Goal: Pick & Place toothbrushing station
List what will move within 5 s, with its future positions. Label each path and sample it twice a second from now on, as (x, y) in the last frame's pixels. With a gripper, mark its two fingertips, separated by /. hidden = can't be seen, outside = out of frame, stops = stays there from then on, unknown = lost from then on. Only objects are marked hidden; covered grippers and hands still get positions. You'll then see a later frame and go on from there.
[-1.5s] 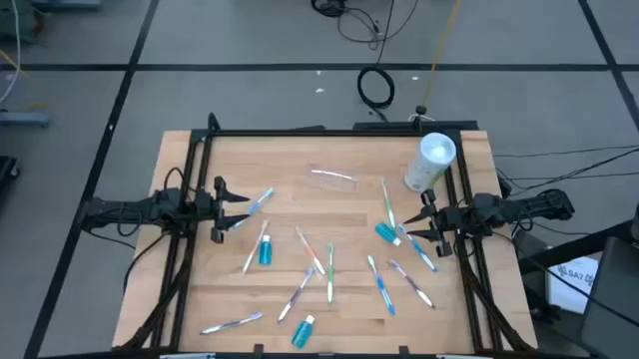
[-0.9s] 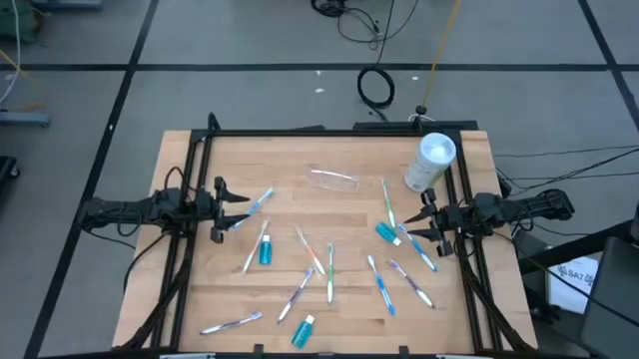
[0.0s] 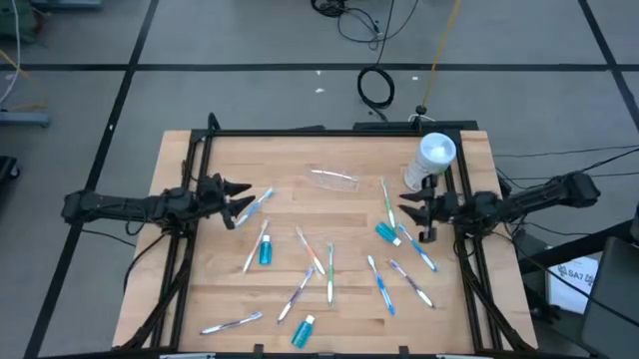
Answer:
blue and white toothbrush: (252, 209) (253, 209) (254, 208) (254, 207) (252, 207) (263, 197) (278, 184) (294, 170) (312, 155) (320, 154) (321, 161)
robot's left gripper: (253, 187)/(257, 198) (254, 191)/(262, 201) (255, 193)/(264, 202) (257, 197)/(264, 205) (262, 200)/(262, 200) (276, 183)/(277, 184) (286, 172)/(287, 173) (307, 154)/(307, 154) (329, 137)/(329, 137) (331, 147)/(332, 147) (331, 152)/(332, 155)
robot's right gripper: (396, 205)/(396, 197) (367, 197)/(369, 190) stops

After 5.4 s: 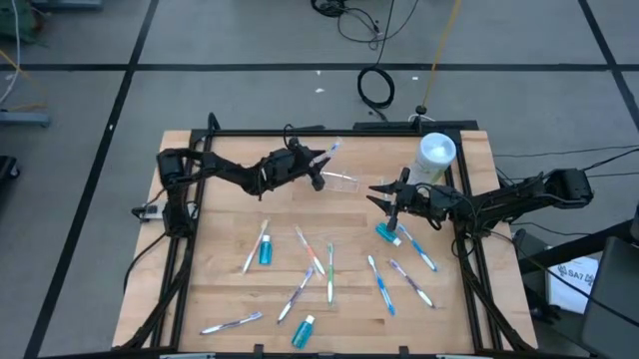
small teal mouthwash bottle: (266, 250) (266, 250) (266, 250) (266, 250) (265, 250) (265, 250) (265, 249) (264, 249) (270, 250) (296, 231) (321, 179)
robot's left gripper: (325, 152)/(330, 159) (304, 162)/(310, 172) (274, 191)/(280, 198) (266, 224)/(273, 230) (261, 237)/(270, 241) (261, 236)/(271, 239) (261, 234)/(270, 238) (261, 234)/(270, 238) (267, 235)/(274, 238) (308, 216)/(312, 219) (326, 158)/(330, 164)

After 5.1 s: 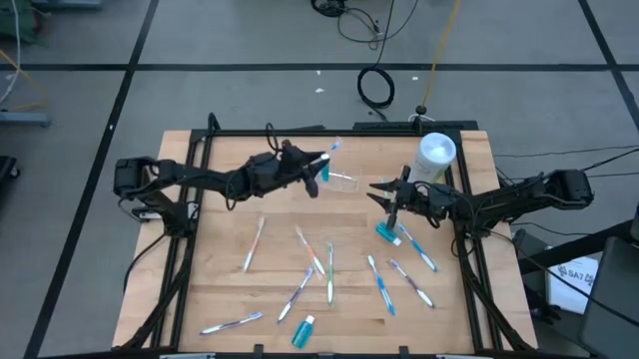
blue and white toothbrush: (323, 161) (323, 161) (321, 157) (318, 155) (314, 153) stops
robot's left gripper: (325, 153)/(329, 159) (332, 150)/(336, 155) (328, 146)/(333, 150) (327, 148)/(332, 151) (327, 156)/(332, 160) (321, 151)/(329, 157) (323, 149)/(331, 157) (323, 158)/(329, 168) (284, 168)/(291, 178) (266, 172)/(273, 181) (263, 170)/(271, 180)
robot's right gripper: (367, 192)/(369, 185) (367, 191)/(369, 184) (367, 191)/(369, 184) (367, 191)/(369, 184) (367, 191)/(369, 184) (367, 191)/(369, 184) (367, 192)/(369, 185) (367, 193)/(369, 186) (364, 198)/(366, 191) (358, 209)/(361, 202) (374, 204)/(378, 199)

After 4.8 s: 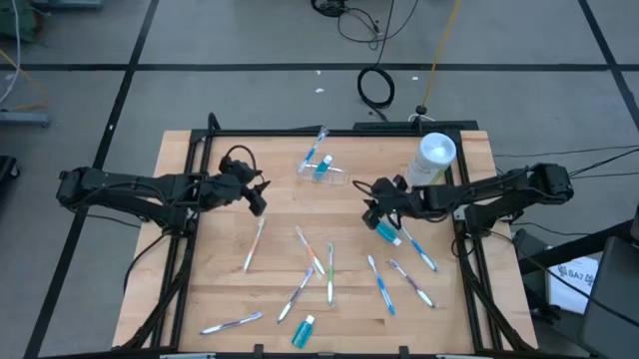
green and white toothbrush: (388, 203) (388, 203) (388, 203) (388, 203) (387, 202) (384, 200) (364, 203) (345, 194) (334, 167) (327, 147) (327, 146)
robot's right gripper: (365, 200)/(370, 196) (380, 204)/(385, 201) (384, 199)/(390, 196) (383, 198)/(389, 195) (381, 201)/(386, 198) (380, 202)/(383, 200) (363, 206)/(364, 205) (346, 193)/(347, 192) (332, 161)/(333, 160) (324, 147)/(325, 147) (326, 147)/(327, 147)

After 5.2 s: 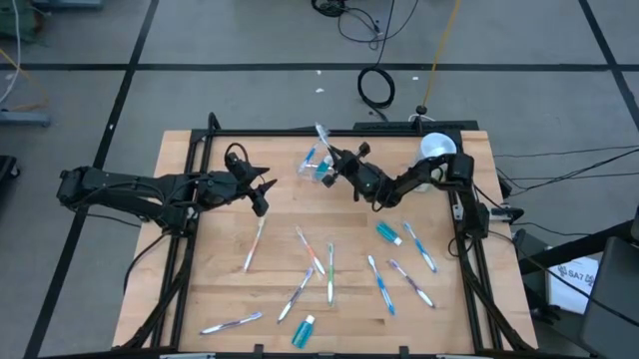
orange and white toothbrush: (255, 244) (255, 244) (255, 244) (255, 244) (255, 244) (255, 244) (255, 244) (256, 239) (273, 208) (290, 166) (300, 148)
robot's left gripper: (270, 169)/(277, 179) (270, 169)/(277, 179) (270, 169)/(277, 179) (274, 177)/(280, 188) (270, 217)/(273, 227) (253, 221)/(262, 228) (254, 228)/(263, 234) (260, 228)/(261, 228) (297, 202)/(298, 202) (310, 151)/(311, 152) (315, 130)/(315, 130)
robot's right gripper: (329, 149)/(330, 148) (325, 157)/(327, 155) (323, 156)/(330, 149) (319, 163)/(325, 154) (335, 187)/(340, 177) (336, 190)/(341, 179) (336, 190)/(341, 179) (336, 189)/(341, 179) (337, 190)/(341, 180) (338, 195)/(342, 185) (336, 204)/(338, 194)

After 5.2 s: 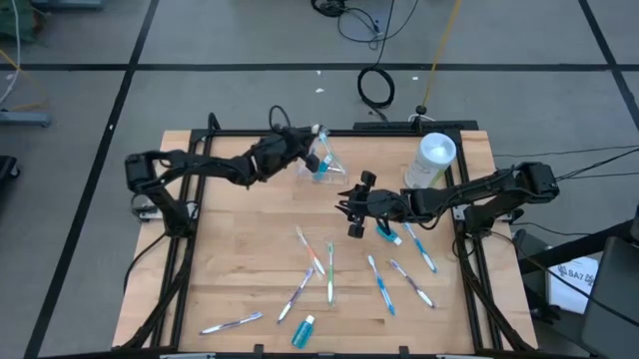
small teal mouthwash bottle: (388, 234) (388, 234) (388, 234) (388, 234) (388, 234) (388, 234) (388, 234) (388, 234) (374, 231) (356, 227) (338, 222)
robot's left gripper: (315, 135)/(316, 135) (312, 146)/(313, 147) (306, 145)/(313, 151) (293, 142)/(304, 154) (281, 150)/(289, 164) stops
robot's right gripper: (336, 205)/(339, 195) (336, 205)/(339, 195) (334, 203)/(337, 193) (339, 211)/(342, 198) (372, 222)/(378, 209) (385, 242)/(390, 228) (393, 248)/(398, 235) (393, 245)/(397, 234) (395, 243)/(397, 237) (380, 238)/(381, 231) (347, 222)/(346, 215)

